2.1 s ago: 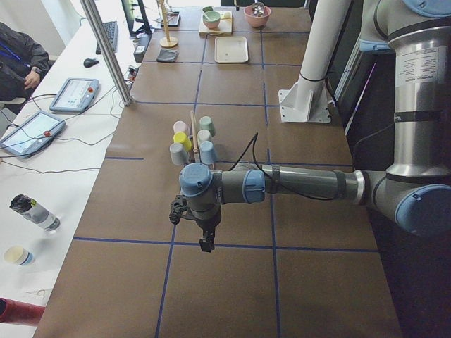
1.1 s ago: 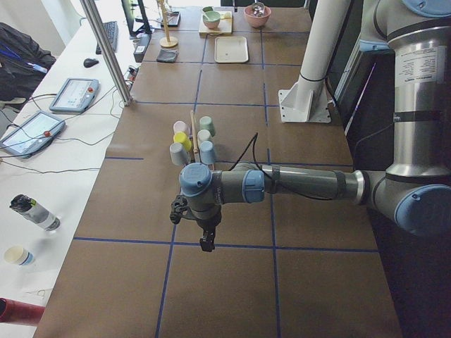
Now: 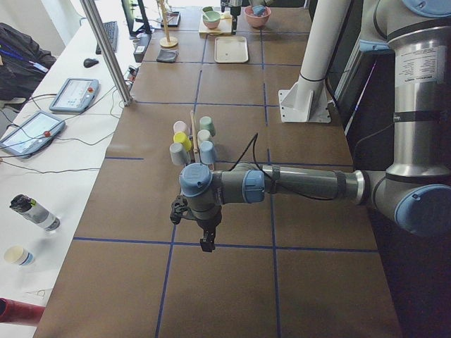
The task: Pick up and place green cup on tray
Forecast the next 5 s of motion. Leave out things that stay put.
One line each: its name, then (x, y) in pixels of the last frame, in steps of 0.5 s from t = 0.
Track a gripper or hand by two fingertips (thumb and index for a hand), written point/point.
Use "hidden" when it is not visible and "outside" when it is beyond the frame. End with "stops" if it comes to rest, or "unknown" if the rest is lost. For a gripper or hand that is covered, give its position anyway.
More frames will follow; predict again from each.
cream tray: (231, 49) (231, 49) (231, 49) (231, 49) (230, 50) (228, 52) (226, 53) (222, 57) (216, 67) (220, 85) (224, 98)
robot's right gripper: (234, 33)/(234, 29) (233, 36)/(233, 33) (234, 37)/(233, 34) (233, 37)/(233, 35) (232, 38)/(232, 37) (232, 38)/(232, 37) (229, 38)/(229, 38) (223, 42)/(223, 42) (219, 55)/(219, 55) (226, 73)/(226, 73) (230, 83)/(231, 82)

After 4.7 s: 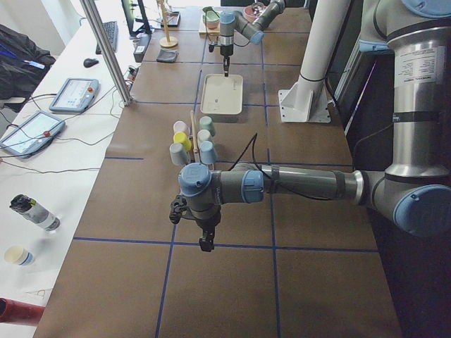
cream tray: (222, 94) (226, 102) stops
robot's left gripper: (212, 247)/(217, 223) (212, 248)/(218, 223) (212, 249)/(218, 225) (212, 249)/(218, 224) (212, 249)/(218, 224) (212, 248)/(218, 224) (212, 247)/(217, 223) (209, 246)/(215, 222) (199, 241)/(207, 217) (182, 220)/(195, 199) (171, 201)/(186, 182)
robot's right gripper: (228, 79)/(228, 78) (232, 84)/(232, 84) (233, 85)/(233, 84) (233, 85)/(233, 84) (225, 79)/(226, 74) (217, 55)/(217, 47) (222, 26)/(219, 19) (232, 6)/outside (237, 3)/outside stops

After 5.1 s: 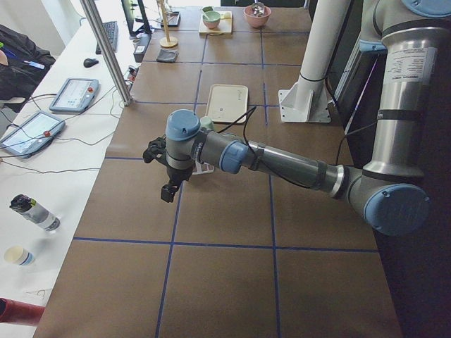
robot's left gripper: (170, 197)/(185, 178) (158, 154)/(176, 140) (147, 122)/(170, 118) (155, 108)/(178, 114) (176, 101)/(195, 114) (188, 99)/(204, 113) (197, 102)/(212, 114) (200, 105)/(214, 117) (201, 112)/(214, 123) (201, 116)/(213, 127) (201, 119)/(214, 130)

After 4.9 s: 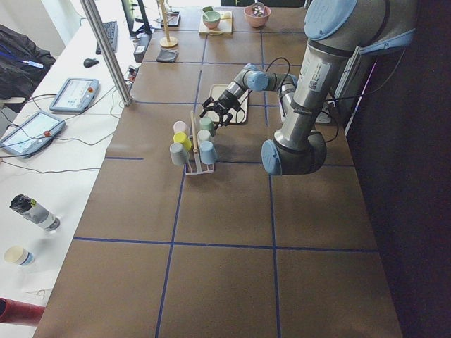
green cup: (207, 126) (207, 126) (206, 126) (206, 126) (205, 126) (205, 125) (204, 120) (202, 111) (205, 100) (214, 97) (221, 91)
robot's left gripper: (201, 118)/(213, 129) (201, 121)/(213, 132) (200, 122)/(212, 133) (200, 125)/(212, 136) (200, 127)/(211, 137) (200, 128)/(209, 136) (199, 123)/(207, 132) (197, 113)/(205, 122) (199, 98)/(208, 109) (207, 95)/(218, 103) (214, 86)/(224, 87)

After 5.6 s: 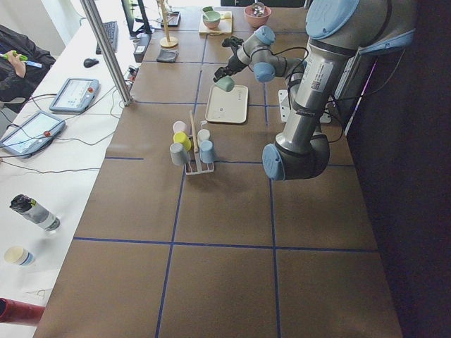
green cup: (225, 83) (219, 89) (217, 90) (216, 91) (215, 92) hidden hidden hidden hidden hidden hidden
person's hand: (17, 56)/(9, 52) (18, 55)/(11, 51) (15, 53)/(8, 48) (13, 51)/(6, 46) (10, 48)/(3, 44) (8, 48)/(2, 43) (6, 47)/(1, 42) (15, 51)/(9, 46) (25, 56)/(18, 51) (28, 59)/(21, 55) (32, 62)/(25, 58)
robot's left gripper: (213, 83)/(221, 79) (211, 91)/(219, 84) (212, 92)/(220, 84) (213, 97)/(223, 88) (214, 97)/(223, 88) (213, 92)/(223, 82) (202, 97)/(215, 88) (194, 94)/(209, 86) (176, 114)/(195, 108) (164, 152)/(185, 143) (174, 211)/(189, 191)

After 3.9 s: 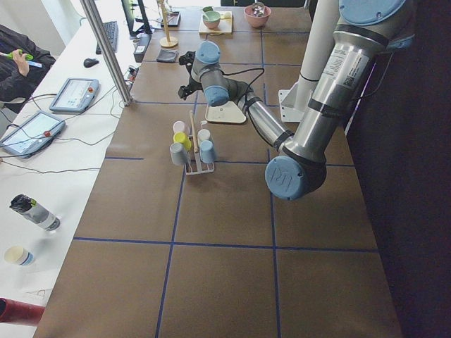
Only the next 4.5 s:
person's hand: (24, 56)/(17, 51) (27, 58)/(20, 54) (31, 61)/(24, 57) (34, 64)/(27, 60) (36, 65)/(28, 61) stops
robot's left gripper: (179, 107)/(198, 100) (166, 142)/(186, 134) (170, 199)/(187, 181) (179, 243)/(192, 220) (199, 251)/(208, 226) (203, 248)/(211, 223) stops

